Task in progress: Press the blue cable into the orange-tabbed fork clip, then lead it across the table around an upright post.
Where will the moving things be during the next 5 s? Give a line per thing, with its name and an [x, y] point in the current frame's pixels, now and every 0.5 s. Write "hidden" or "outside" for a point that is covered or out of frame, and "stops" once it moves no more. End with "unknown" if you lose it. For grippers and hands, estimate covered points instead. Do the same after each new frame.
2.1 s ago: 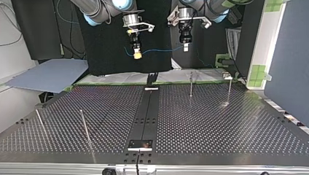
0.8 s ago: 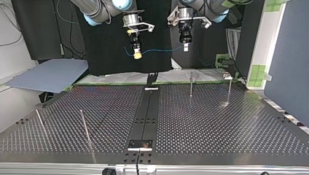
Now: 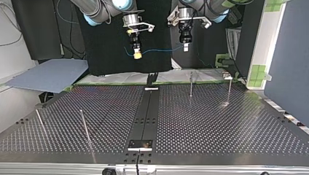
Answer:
blue cable: [166, 51] [167, 49] [168, 47] [170, 45] [170, 43] [172, 48] [173, 54] [175, 60] [177, 66] [182, 69] [179, 68]
robot's left gripper: [186, 51] [187, 47] [187, 45] [187, 45] [188, 45] [193, 39] [194, 50] [196, 59] [201, 66] [210, 68] [204, 69]
robot's right gripper: [138, 56] [138, 56] [138, 56] [142, 50] [140, 46] [140, 53] [142, 62] [148, 69] [154, 72] [154, 74] [152, 70]

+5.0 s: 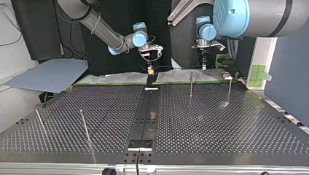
blue cable: [179, 68] [179, 70] [178, 71] [177, 72] [176, 74] [175, 76] [175, 78] stops
robot's left gripper: [204, 69] [205, 74] [205, 76] [204, 76] [204, 82] [204, 85] [206, 86] [205, 85] [203, 78] [200, 74] [199, 70]
robot's right gripper: [152, 70] [152, 73] [151, 74] [149, 75] [148, 76] [147, 80] [143, 84] stops

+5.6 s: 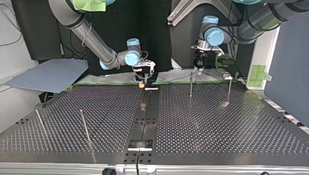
robot's left gripper: [198, 72] [196, 67] [199, 66] [198, 68] [197, 69] [197, 69] [194, 70] [188, 72] [185, 76] [183, 79] [182, 82]

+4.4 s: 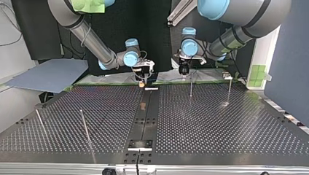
blue cable: [170, 80] [169, 81] [169, 81] [169, 81] [168, 81] [166, 82] [165, 86] [164, 94] [160, 106] [155, 117] [150, 125]
robot's left gripper: [183, 78] [183, 82] [183, 82] [182, 81] [181, 81] [176, 81] [174, 85] [176, 93] [178, 108] [179, 120] [179, 129]
robot's right gripper: [142, 83] [142, 83] [143, 84] [143, 84] [142, 83] [140, 88] [138, 96] [134, 105] [128, 116] [121, 122] [110, 129]

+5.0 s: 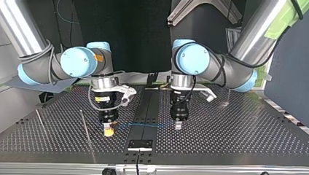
blue cable: [150, 125] [138, 135] [128, 137] [114, 137] [100, 136] [92, 134] [88, 131] [84, 129] [86, 128] [92, 127] [97, 125]
robot's left gripper: [179, 129] [176, 140] [167, 140] [153, 143] [131, 139] [122, 135] [114, 133] [112, 130] [114, 129] [117, 127] [122, 124]
robot's right gripper: [110, 129] [92, 135] [78, 134] [65, 134] [54, 133] [45, 131] [36, 130] [36, 130] [47, 123] [62, 112] [71, 107]

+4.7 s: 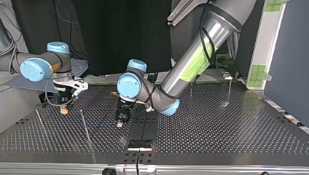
blue cable: [95, 126] [98, 124] [99, 121] [98, 119] [97, 116] [95, 114] [94, 112] [94, 110] [95, 108] [95, 107] [97, 106]
robot's left gripper: [120, 126] [125, 124] [127, 121] [128, 122] [130, 124] [129, 127] [129, 127] [130, 126] [133, 121] [134, 114] [135, 112]
robot's right gripper: [67, 108] [73, 107] [78, 99] [83, 89] [83, 84] [83, 80] [84, 71] [85, 68] stops

